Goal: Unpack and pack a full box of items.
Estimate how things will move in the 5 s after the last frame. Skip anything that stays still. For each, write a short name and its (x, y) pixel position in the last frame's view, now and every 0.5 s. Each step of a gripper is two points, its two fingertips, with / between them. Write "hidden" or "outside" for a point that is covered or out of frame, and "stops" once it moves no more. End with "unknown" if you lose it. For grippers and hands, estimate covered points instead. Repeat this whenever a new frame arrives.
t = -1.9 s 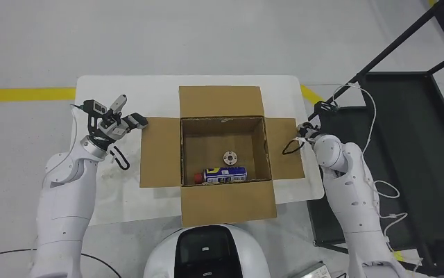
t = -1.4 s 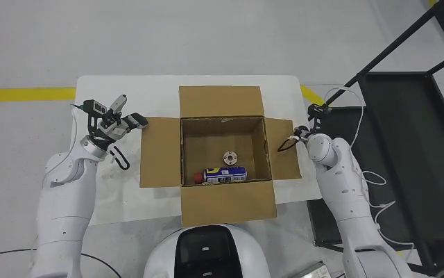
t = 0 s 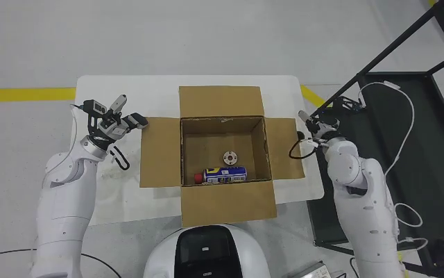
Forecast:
robot's right gripper: (297, 111)/(330, 123) (243, 140)/(280, 124) (224, 159)/(257, 136) (223, 159)/(257, 136) (224, 159)/(257, 136) (224, 159)/(257, 136) (224, 159)/(257, 136) (213, 163)/(245, 143) (211, 158)/(243, 147) (212, 156)/(243, 147) (210, 158)/(240, 150)

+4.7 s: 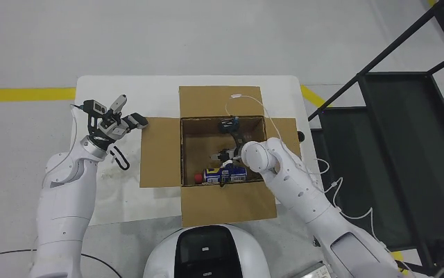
round metal flange: (230, 158) (230, 158) (230, 158) (229, 158) (230, 157) (233, 154) (229, 152) (217, 146) (210, 145) stops
robot's right gripper: (209, 157)/(240, 149) (210, 159)/(240, 152) (213, 159)/(238, 154) (218, 158)/(229, 156) (220, 157)/(231, 154) (224, 154)/(235, 151) (224, 154)/(235, 151) (229, 153)/(229, 152) (224, 154)/(235, 151) (216, 155)/(239, 148) (196, 148)/(226, 138)

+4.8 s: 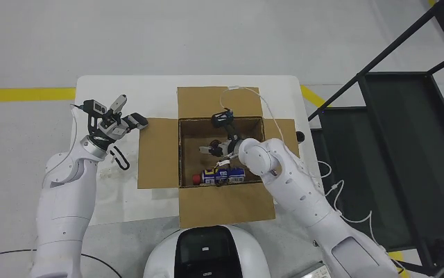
robot's right gripper: (198, 150)/(228, 138) (198, 149)/(228, 139) (198, 151)/(220, 142) (210, 148)/(210, 148) (203, 155)/(217, 147) (198, 159)/(223, 143) (195, 159)/(217, 140) (196, 152)/(214, 137) (198, 149)/(211, 138) (201, 146)/(201, 145) (203, 146)/(203, 146)

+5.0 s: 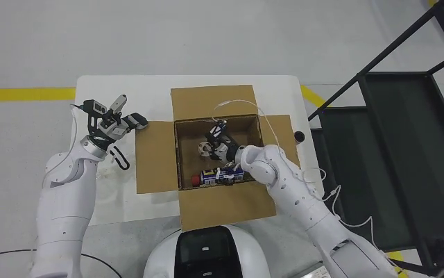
round metal flange: (205, 149) (218, 145) (234, 148) (236, 148) (287, 143) (309, 144) (304, 149) (301, 153) (298, 157) (297, 158) hidden
robot's right gripper: (203, 146)/(203, 146) (216, 142)/(216, 142) (233, 144)/(234, 144) (233, 145)/(234, 144) (289, 136)/(289, 136) (311, 139)/(311, 139) (302, 149)/(302, 149) (297, 153)/(297, 153) (296, 151)/(304, 156) (318, 147)/(325, 148) (265, 135)/(284, 121)

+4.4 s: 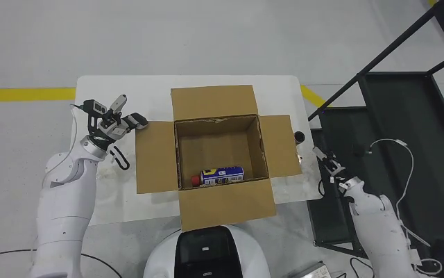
blue spray can with red cap: (219, 177) (219, 177) (219, 177) (219, 177) (219, 177) (219, 177) (219, 177) (219, 177) (219, 173) (219, 163) (217, 155)
robot's right gripper: (313, 148)/(322, 152) (280, 139)/(294, 125) (230, 155)/(250, 130) (233, 154)/(253, 127) (223, 169)/(228, 130) (220, 172)/(223, 136) (219, 181)/(220, 145) (217, 184)/(218, 151) (216, 185)/(218, 153) (214, 174)/(216, 157) (213, 166)/(215, 148)

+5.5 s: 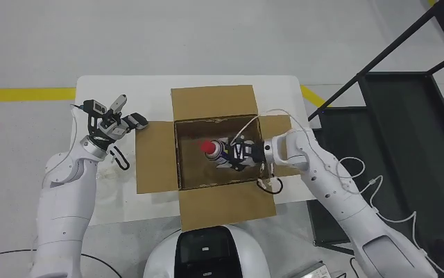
open cardboard box: (219, 153) (219, 153) (219, 153) (219, 153) (219, 153) (218, 151) (216, 149) (208, 146) stops
blue spray can with red cap: (217, 151) (231, 153) (245, 154) (259, 156) (272, 157) (279, 157) (286, 158) (286, 156) (286, 156) (296, 157) (306, 157)
robot's left gripper: (146, 114)/(123, 96) (145, 115)/(122, 96) (142, 137)/(130, 116) (131, 130)/(116, 112) (153, 140)/(147, 123) (154, 132)/(152, 123) (150, 112)/(150, 112) (139, 111)/(135, 103) (110, 107)/(90, 90) stops
robot's right gripper: (218, 169)/(218, 147) (228, 172)/(228, 148) (227, 173)/(227, 149) (237, 178)/(238, 152) (268, 170)/(274, 144) (275, 174)/(281, 149) (276, 170)/(283, 146) (278, 169)/(283, 146) (278, 169)/(283, 146) (288, 162)/(295, 140) (301, 161)/(310, 146)

